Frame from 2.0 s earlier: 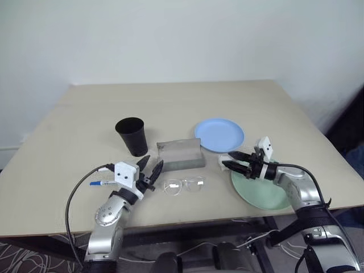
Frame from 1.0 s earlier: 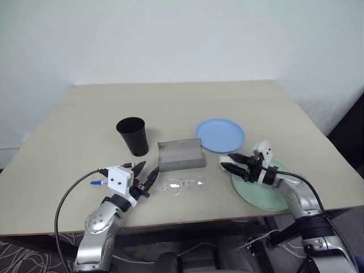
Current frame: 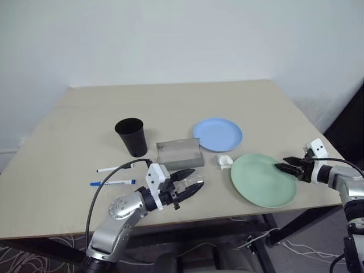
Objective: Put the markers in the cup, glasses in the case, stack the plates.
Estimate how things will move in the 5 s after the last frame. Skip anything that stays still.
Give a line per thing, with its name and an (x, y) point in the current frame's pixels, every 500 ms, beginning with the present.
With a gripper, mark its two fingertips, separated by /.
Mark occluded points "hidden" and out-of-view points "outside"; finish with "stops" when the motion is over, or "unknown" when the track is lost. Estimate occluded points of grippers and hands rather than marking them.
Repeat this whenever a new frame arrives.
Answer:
green plate: (264, 181) (264, 181) (259, 176) (226, 131) (222, 130) (213, 133) stops
crumpled white tissue: (225, 162) (225, 162) (225, 162) (222, 162) (222, 162) (220, 162) (220, 160) (220, 153) (220, 146) (216, 142) (215, 141)
blue-capped marker: (113, 183) (113, 183) (111, 184) (108, 186) (108, 186) (105, 188) stops
black-capped marker: (115, 168) (115, 168) (115, 168) (111, 171) (111, 171) (107, 172) (107, 172) (107, 172) (107, 172) (107, 172) hidden
left gripper: (195, 169)/(204, 182) (196, 169)/(205, 181) (196, 169)/(205, 181) (193, 167)/(202, 180) (192, 165)/(201, 177) (190, 166)/(199, 178) (186, 165)/(195, 176) (182, 164)/(191, 176) (177, 164)/(187, 175) (176, 165)/(185, 176) (177, 168)/(183, 179)
right gripper: (283, 159)/(274, 165) (284, 164)/(276, 168) (278, 154)/(272, 156) (247, 114)/(244, 115) (243, 116)/(240, 118) (242, 117)/(234, 123) (230, 139)/(223, 154) (226, 142)/(221, 151) (222, 146)/(219, 148) (224, 131)/(214, 139) (223, 133)/(213, 143)

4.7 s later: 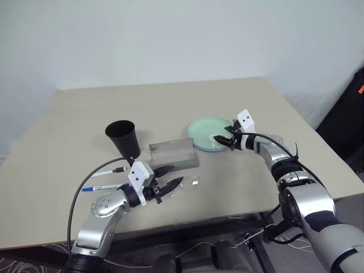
green plate: (213, 133) (213, 133) (213, 133) (213, 133) (215, 133) (217, 134) (218, 134) stops
crumpled white tissue: (215, 141) (215, 141) (216, 141) (216, 141) (218, 141) (220, 142) (221, 142) stops
clear eyeglasses: (178, 186) (178, 186) (178, 186) (178, 186) (179, 167) (179, 148) (179, 144) (179, 156) (180, 158) (181, 158) hidden
gray glasses case: (174, 155) (174, 155) (174, 155) (174, 155) (176, 155) (178, 155) (179, 155) (179, 155) (179, 155) (180, 157) (182, 161)
blue-capped marker: (105, 188) (105, 188) (105, 188) (105, 188) (107, 186) (110, 185) (111, 184) stops
black-capped marker: (107, 172) hidden hidden hidden hidden hidden (114, 169) stops
left gripper: (175, 165)/(184, 177) (178, 169)/(183, 181) (181, 173)/(182, 185) (183, 177)/(181, 187) (182, 159)/(181, 167) (181, 142)/(181, 146) (180, 138)/(180, 141) (179, 147)/(180, 153) (177, 137)/(178, 146) (178, 134)/(179, 140) (174, 154)/(175, 157)
right gripper: (224, 128)/(213, 137) (222, 136)/(212, 147) (220, 144)/(211, 156) (219, 151)/(210, 164) (220, 149)/(211, 162) (220, 148)/(212, 160) (221, 147)/(212, 159) (220, 146)/(211, 158) (218, 146)/(209, 158) (217, 144)/(208, 156) (217, 143)/(208, 155)

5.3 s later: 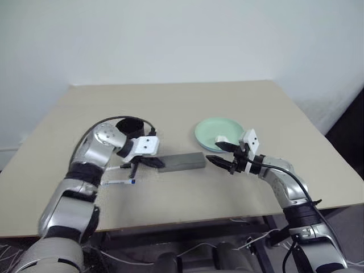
blue-capped marker: (113, 183) (114, 182) (115, 183) (132, 161) (144, 115) (128, 108) (134, 129) (136, 137) stops
black-capped marker: (115, 168) (116, 167) (118, 166) (118, 167) (117, 167) (119, 166) (117, 167) (117, 167) (119, 166) (118, 167) (128, 161)
left gripper: (163, 163)/(165, 166) (132, 173)/(128, 183) (122, 179)/(119, 189) (136, 158)/(136, 163) (145, 110)/(148, 115) (126, 96)/(132, 100) (125, 95)/(137, 104) (117, 125)/(123, 138) (119, 151)/(121, 164) (128, 156)/(130, 168) (138, 152)/(140, 160)
right gripper: (215, 143)/(206, 156) (211, 143)/(202, 156) (209, 144)/(201, 157) (209, 146)/(201, 159) (208, 145)/(200, 158) stops

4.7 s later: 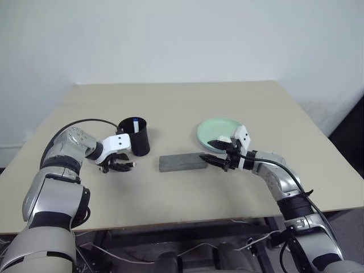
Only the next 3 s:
black-capped marker: (118, 167) (134, 157) (146, 131) (141, 97) (139, 115) (136, 140) (135, 140)
left gripper: (129, 159)/(131, 169) (145, 148)/(147, 154) (152, 120)/(155, 123) (141, 85)/(144, 89) (137, 92)/(144, 96) (143, 104)/(154, 112) (143, 127)/(155, 135)
right gripper: (207, 142)/(199, 155) (207, 142)/(199, 156) (206, 143)/(198, 156) (204, 142)/(196, 156) (203, 140)/(195, 154) (206, 142)/(198, 156) (223, 144)/(214, 156)

